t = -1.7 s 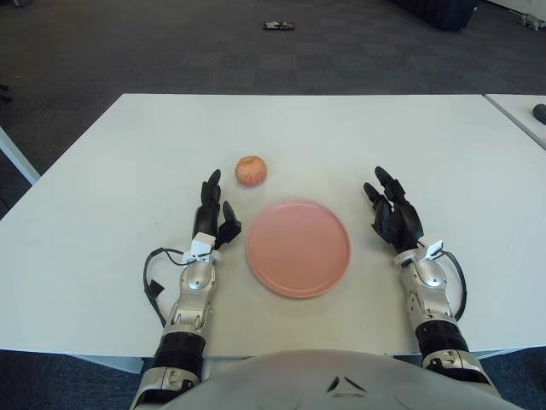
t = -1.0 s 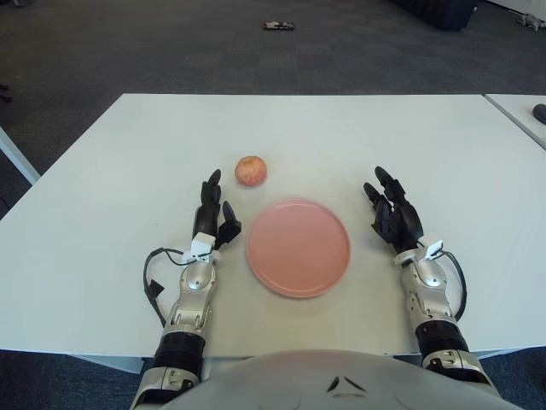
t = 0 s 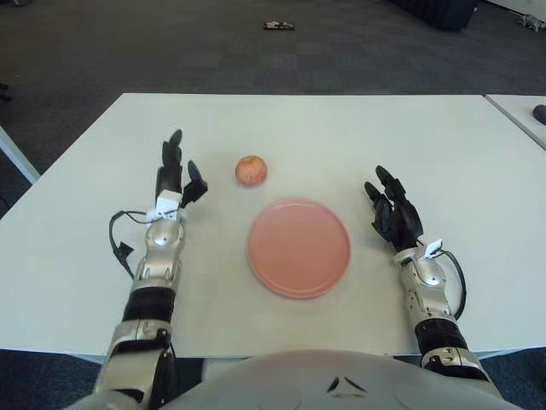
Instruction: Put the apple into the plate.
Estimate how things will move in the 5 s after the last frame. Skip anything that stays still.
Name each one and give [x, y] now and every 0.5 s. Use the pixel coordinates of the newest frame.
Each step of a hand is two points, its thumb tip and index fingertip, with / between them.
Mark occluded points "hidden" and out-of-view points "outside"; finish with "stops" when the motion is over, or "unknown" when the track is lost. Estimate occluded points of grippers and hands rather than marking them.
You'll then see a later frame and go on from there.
left robot hand: [190, 161]/[179, 130] [205, 151]/[191, 102] [219, 140]/[202, 74] [228, 140]/[214, 66] [230, 153]/[227, 87] [231, 167]/[241, 108] [231, 175]/[244, 121] [231, 184]/[248, 133] [234, 183]/[253, 132] [237, 182]/[256, 129] [238, 180]/[257, 127]
right robot hand: [366, 183]/[378, 167] [364, 181]/[377, 165] [363, 180]/[376, 164] [362, 179]/[376, 162] [362, 177]/[376, 160] [363, 175]/[377, 158] stops

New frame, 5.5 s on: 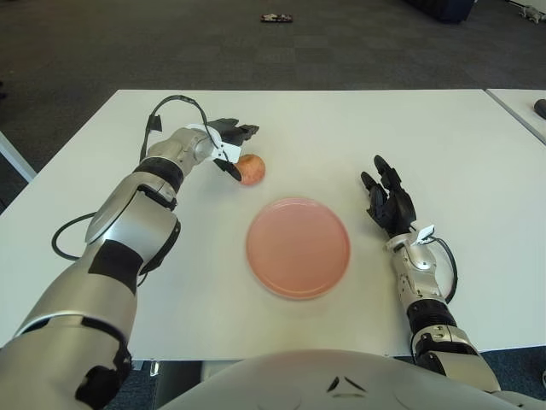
left robot hand: [241, 180]/[258, 127] [242, 183]/[260, 130] [242, 184]/[260, 133] [244, 187]/[261, 136] [244, 191]/[262, 140] [244, 192]/[261, 141] [245, 192]/[261, 141] [245, 193]/[262, 141] [245, 194]/[262, 143] [247, 194]/[261, 146] [248, 195]/[260, 149]

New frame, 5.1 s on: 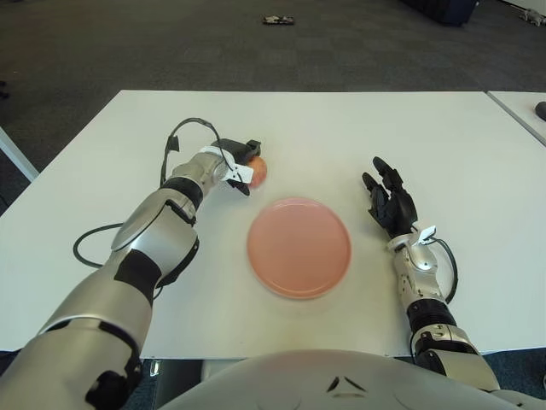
red-yellow apple: [251, 171] [254, 172] [257, 173] [257, 173] [258, 170] [261, 162] [265, 155] [268, 146] [279, 146] [296, 168] [301, 195]
left robot hand: [248, 195]/[259, 149] [254, 190]/[264, 155] [255, 188]/[269, 158] [255, 188]/[269, 159] [257, 186]/[270, 156] [261, 180]/[274, 148] [265, 175]/[277, 141] [269, 167]/[282, 132] [278, 169]/[297, 132] [288, 192]/[321, 155] [287, 217]/[328, 186]

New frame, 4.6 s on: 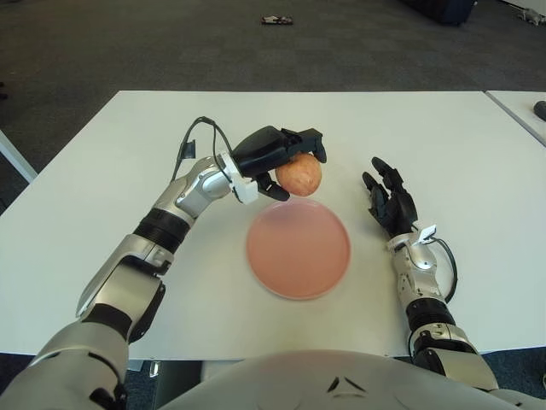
red-yellow apple: [299, 174] [301, 200] [301, 216] [299, 225] [297, 227] [295, 227] [293, 228] [296, 226] [300, 223] [305, 222] [312, 221]
left robot hand: [288, 198]/[324, 162] [287, 222]/[329, 191] [283, 234]/[328, 209] [280, 241]/[324, 220] [278, 242]/[321, 222] [277, 242]/[318, 223] [275, 242]/[316, 223] [279, 243]/[328, 212] [284, 244]/[340, 201] [287, 244]/[347, 192] [289, 242]/[348, 188]

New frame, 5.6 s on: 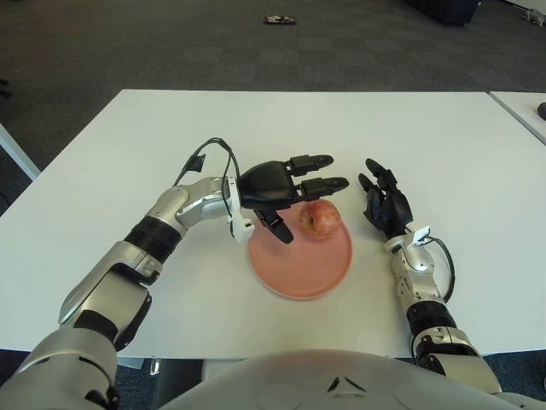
red-yellow apple: [320, 220] [305, 221] [312, 222] [322, 217] stops
left robot hand: [291, 241]/[348, 183] [291, 237]/[346, 177] [291, 181]/[309, 101] [255, 151]/[255, 88] [227, 149]/[219, 103] [218, 161]/[208, 123] [218, 172]/[210, 141] [216, 177]/[207, 152] [215, 180]/[206, 154] stops

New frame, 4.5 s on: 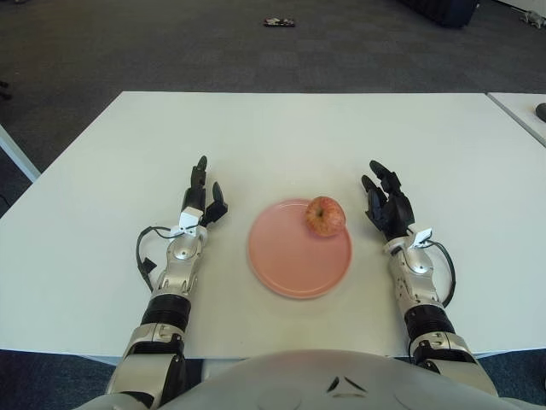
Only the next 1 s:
right robot hand: [363, 176]/[371, 161] [369, 177]/[377, 162] [375, 178]/[383, 163]

